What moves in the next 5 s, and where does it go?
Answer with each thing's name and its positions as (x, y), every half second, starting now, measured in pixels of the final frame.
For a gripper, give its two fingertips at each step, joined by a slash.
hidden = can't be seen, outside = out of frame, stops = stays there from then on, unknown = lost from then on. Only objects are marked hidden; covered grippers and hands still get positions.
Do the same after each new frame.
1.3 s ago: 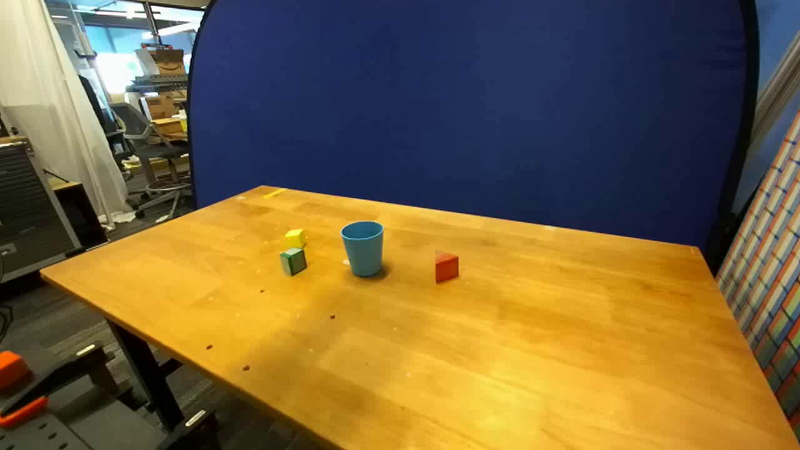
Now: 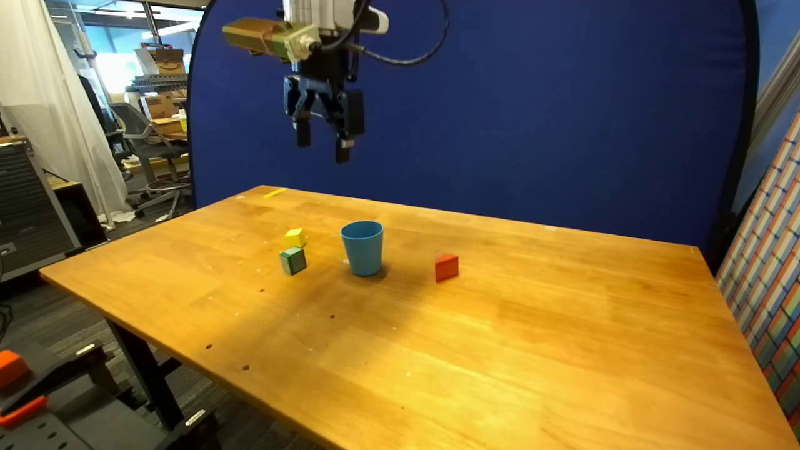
yellow block: (295, 239) (295, 239) (295, 239) (295, 239) (295, 239) (294, 239) (292, 238) (291, 238) (293, 236) (325, 221) (367, 195)
gripper: (343, 163)/(307, 149) (337, 200)/(302, 187) (333, 226)/(298, 212) (310, 238)/(276, 223) (301, 245)/(266, 230) (302, 255)/(267, 243) (300, 253)/(284, 249) (309, 250)/(278, 242) (310, 250)/(285, 244) (309, 247)/(294, 243) (379, 207)/(365, 205)

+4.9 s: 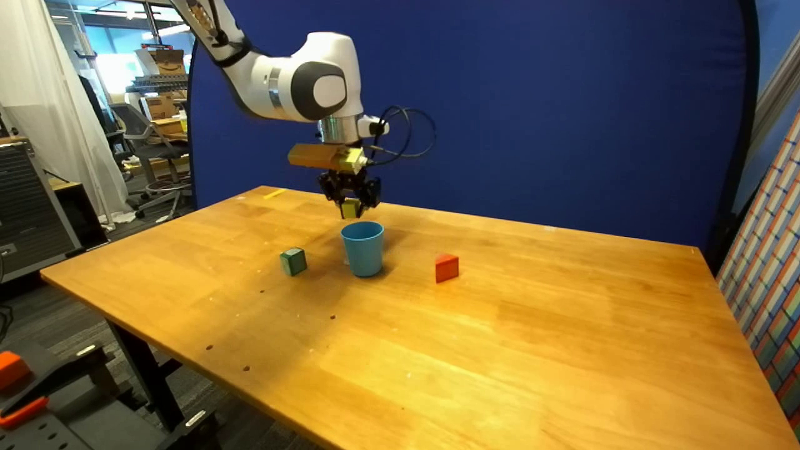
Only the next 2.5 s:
yellow block: (351, 209) (385, 197) (382, 208) (372, 210) (367, 210) hidden
gripper: (360, 221)/(346, 219) (405, 199)/(391, 197) (394, 230)/(381, 224) (381, 228)/(370, 222) (377, 227)/(366, 220) (364, 238)/(355, 230)

